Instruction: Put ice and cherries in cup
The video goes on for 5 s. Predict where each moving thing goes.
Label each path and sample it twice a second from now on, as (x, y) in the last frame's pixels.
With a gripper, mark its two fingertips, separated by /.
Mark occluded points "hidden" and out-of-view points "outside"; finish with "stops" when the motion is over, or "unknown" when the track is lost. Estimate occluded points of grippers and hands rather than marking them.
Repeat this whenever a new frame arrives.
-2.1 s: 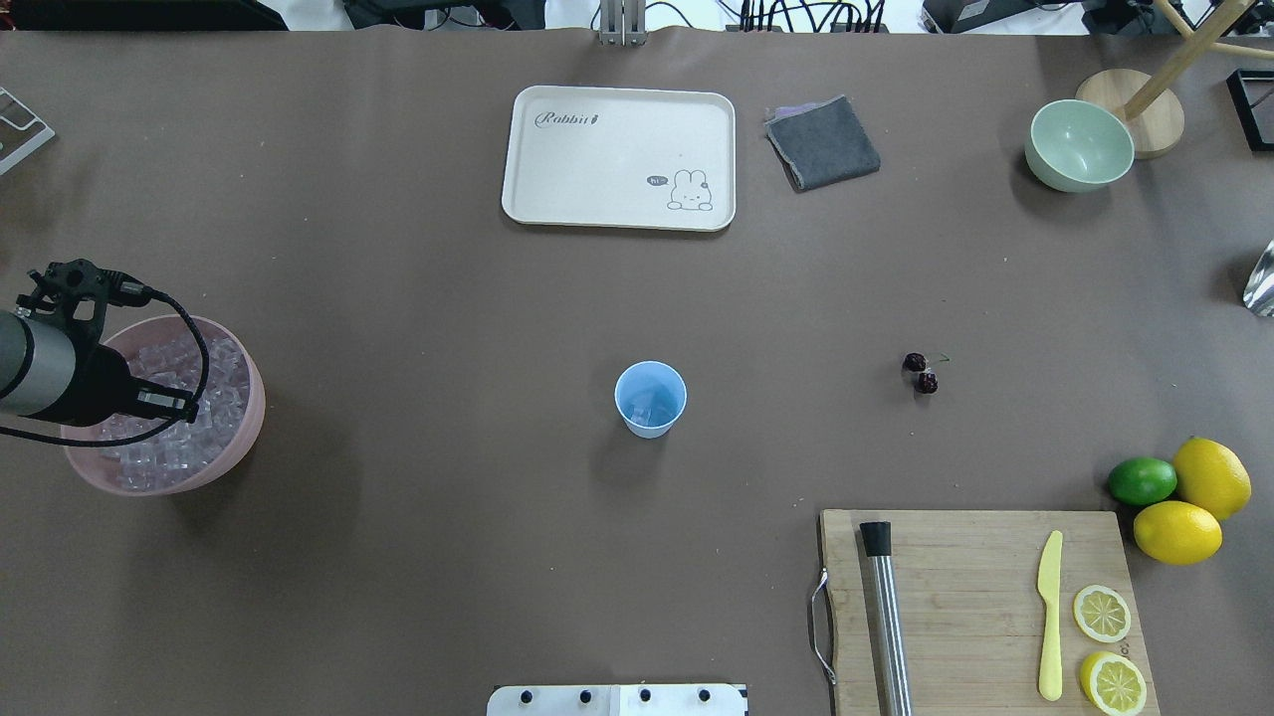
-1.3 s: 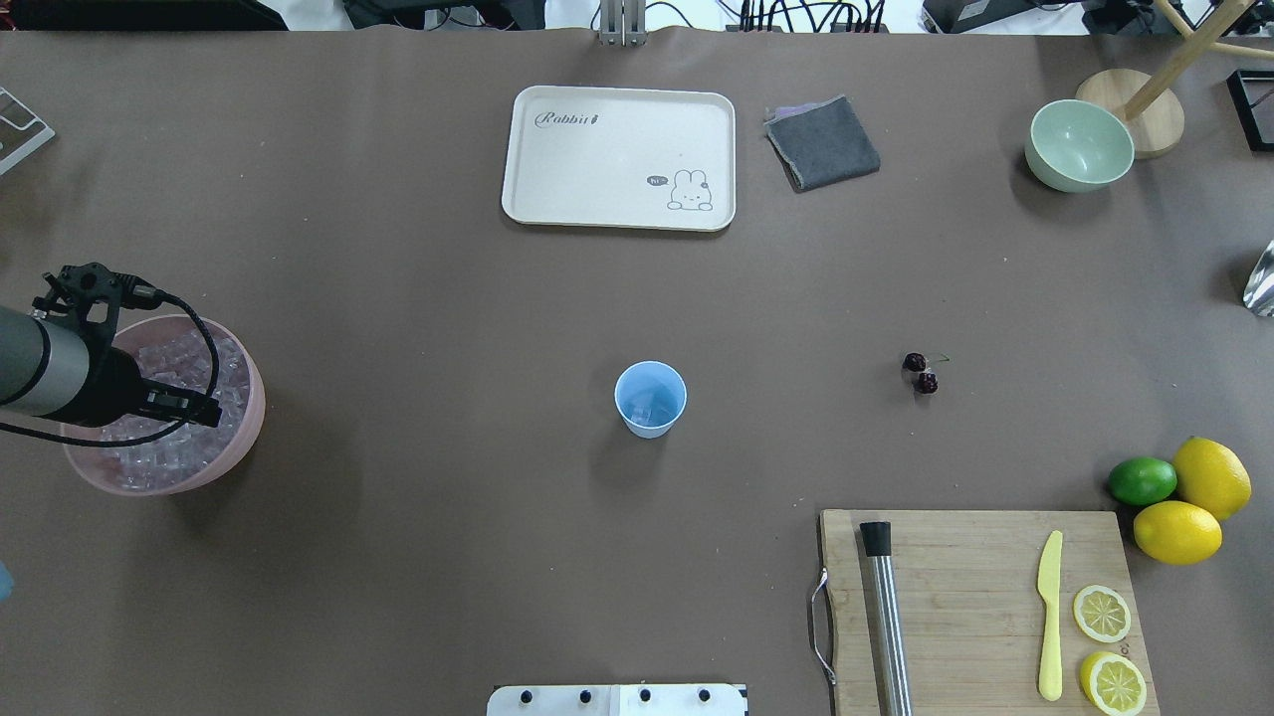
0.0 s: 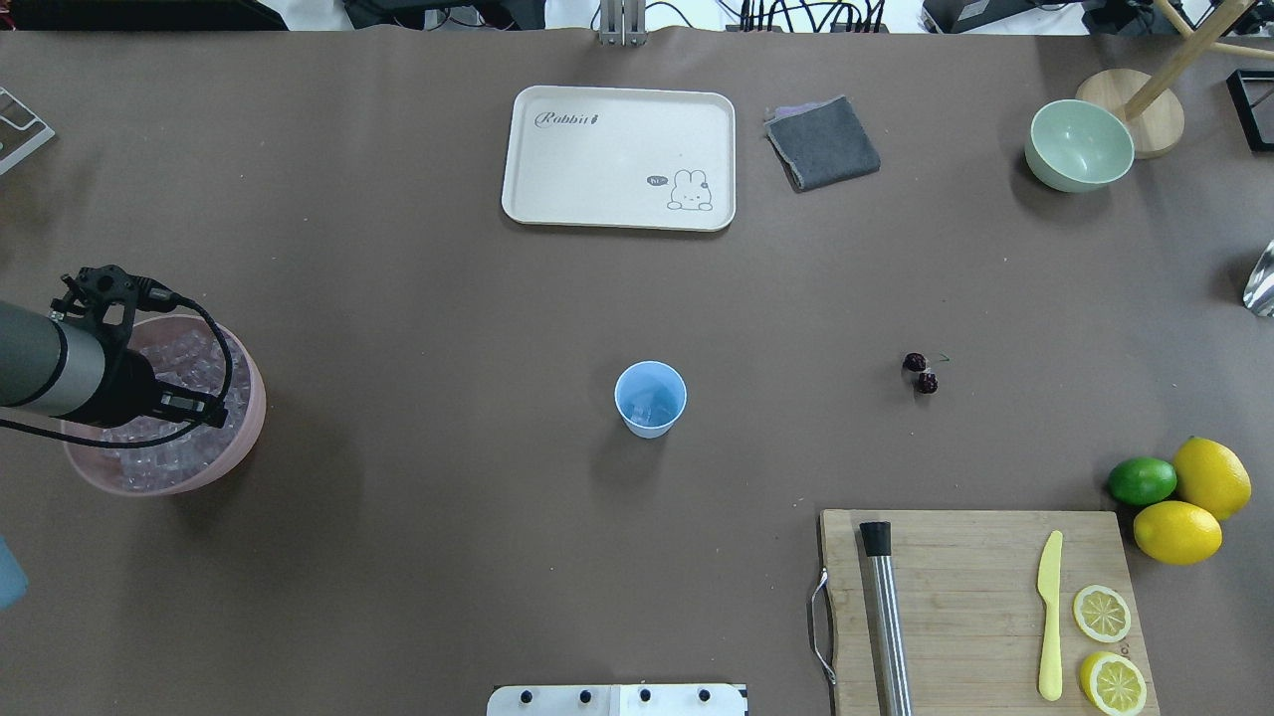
clear ice cube: (213, 412) (219, 414) (220, 414) (221, 414) (223, 414) (230, 412) (233, 410) (221, 407) (215, 402) (204, 365) (285, 349)
robot's left gripper: (188, 411)/(224, 418) (195, 413)/(218, 418) (202, 413)/(205, 414) (200, 410)/(205, 411) (176, 400)/(233, 411) (196, 396)/(243, 406) (194, 398)/(238, 406) (197, 400)/(228, 406) (198, 395)/(221, 400) (171, 355)/(195, 359) (288, 276)/(311, 279)

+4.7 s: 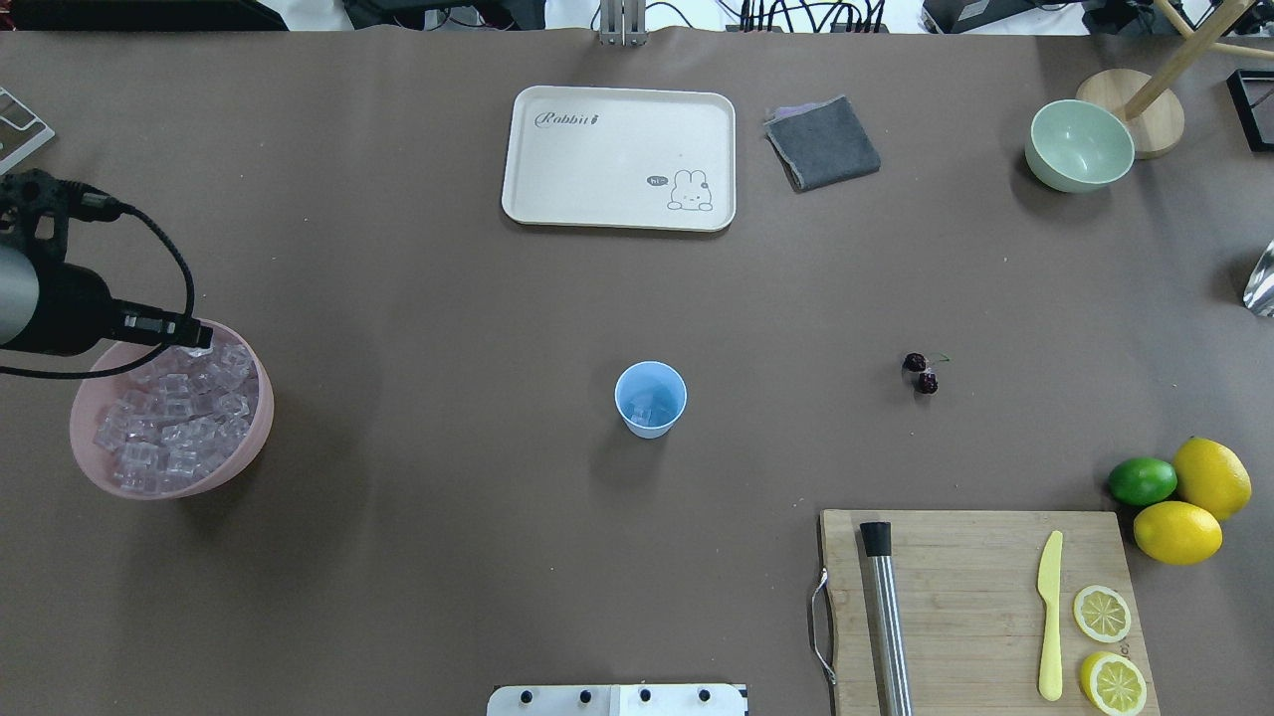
clear ice cube: (199, 346) (362, 352) (525, 359) (626, 368) (662, 381) (671, 390) (651, 406) stops
robot's left gripper: (205, 317)/(229, 322) (380, 265)/(403, 267) (542, 320)/(566, 320) (599, 356)/(624, 358) (620, 360)/(645, 362) (634, 366)/(659, 368) (620, 369)/(681, 375) (584, 361)/(663, 370) (490, 315)/(568, 330) (355, 281)/(431, 299) (298, 264)/(373, 284)
robot's right gripper: outside outside outside outside outside outside outside outside outside (1145, 225)/(1218, 217) (985, 293)/(1055, 280)

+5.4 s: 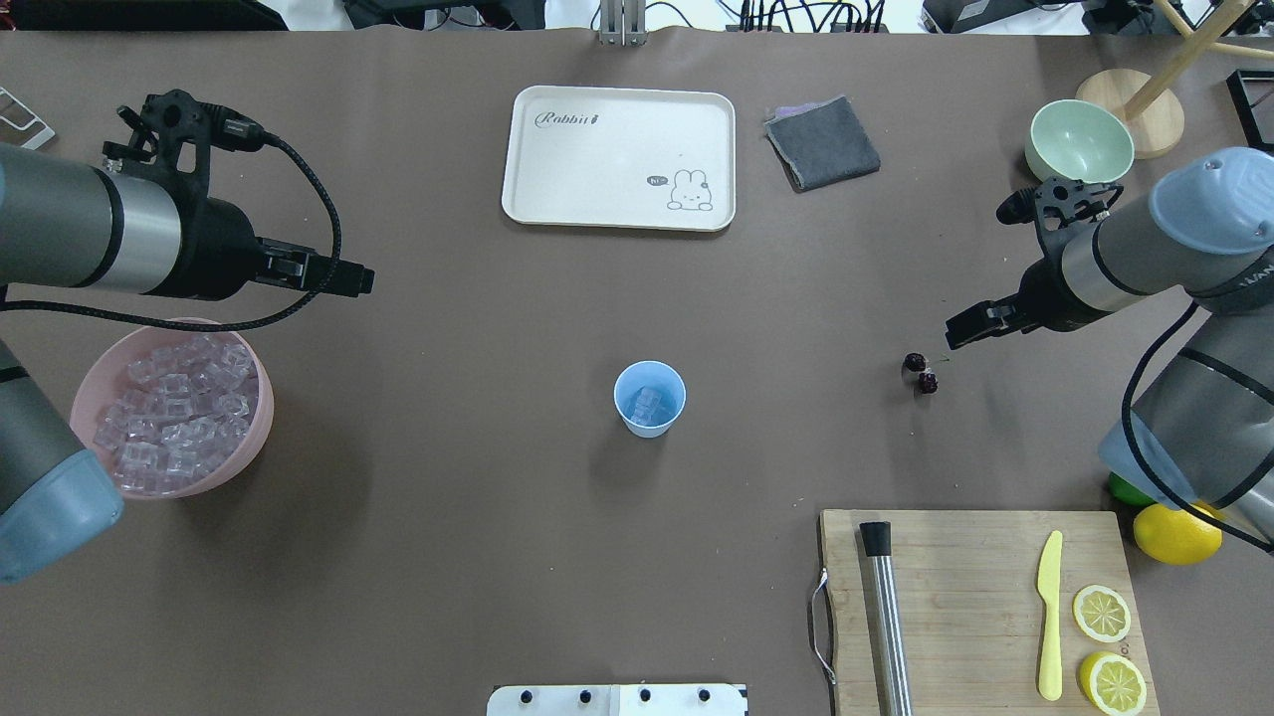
pair of dark cherries: (922, 372) (922, 372) (922, 372) (922, 372) (922, 372) (922, 372) (922, 372) (922, 372) (925, 365) (929, 329) (879, 299)
robot's right gripper: (946, 340)/(1010, 327) (937, 358)/(1000, 344) (917, 371)/(976, 362) (914, 371)/(965, 363) (909, 365)/(955, 359) (907, 361)/(950, 355) (909, 358)/(950, 353) (916, 359)/(948, 355) (930, 355)/(932, 355) (941, 311)/(943, 311) (891, 279)/(893, 279)

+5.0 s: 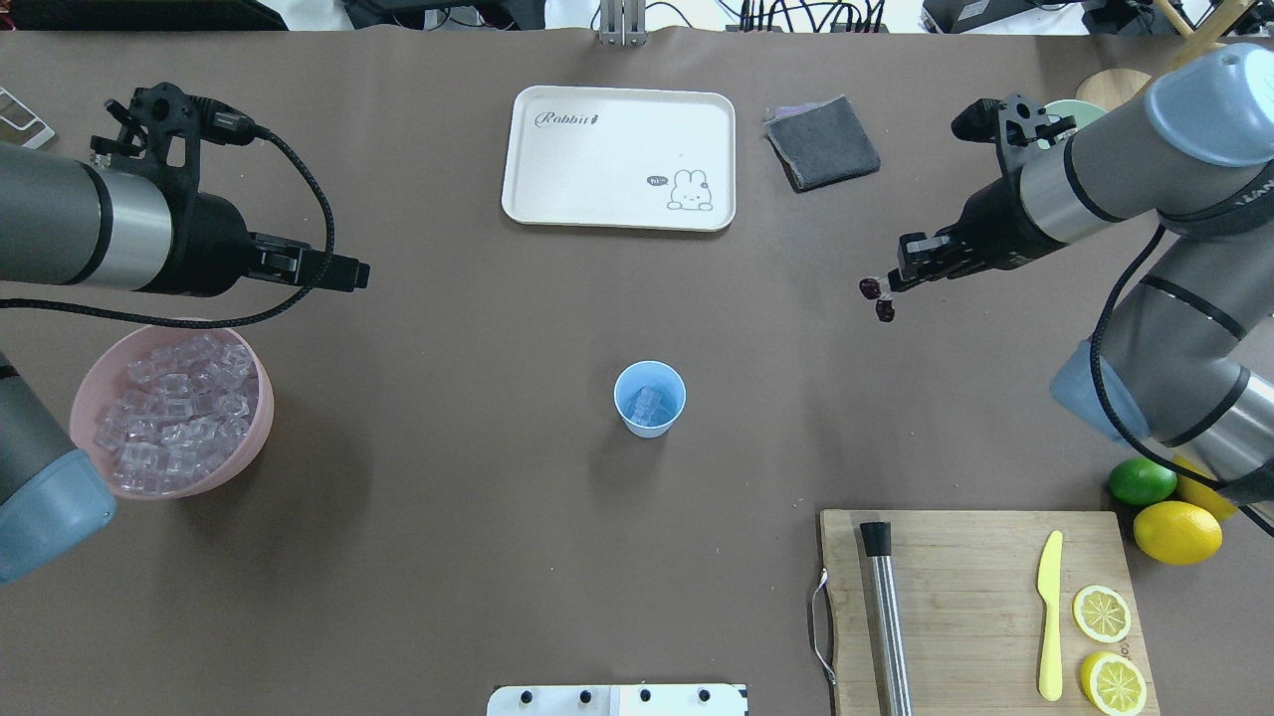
pair of dark cherries: (878, 298) (753, 325) (664, 365) (649, 385) (651, 404) stops
robot's left gripper: (288, 257)/(364, 276) (270, 256)/(346, 274) (247, 245)/(324, 262) (247, 241)/(325, 257) (248, 237)/(326, 252) (224, 213)/(302, 220) (115, 158)/(192, 158) outside outside outside outside
robot's right gripper: (888, 280)/(890, 280) (765, 303)/(767, 303) (671, 343)/(673, 343) (654, 364)/(657, 364) (638, 366)/(686, 365) (688, 298)/(768, 305) (825, 221)/(908, 222) (1106, 205)/(1185, 199) outside outside outside

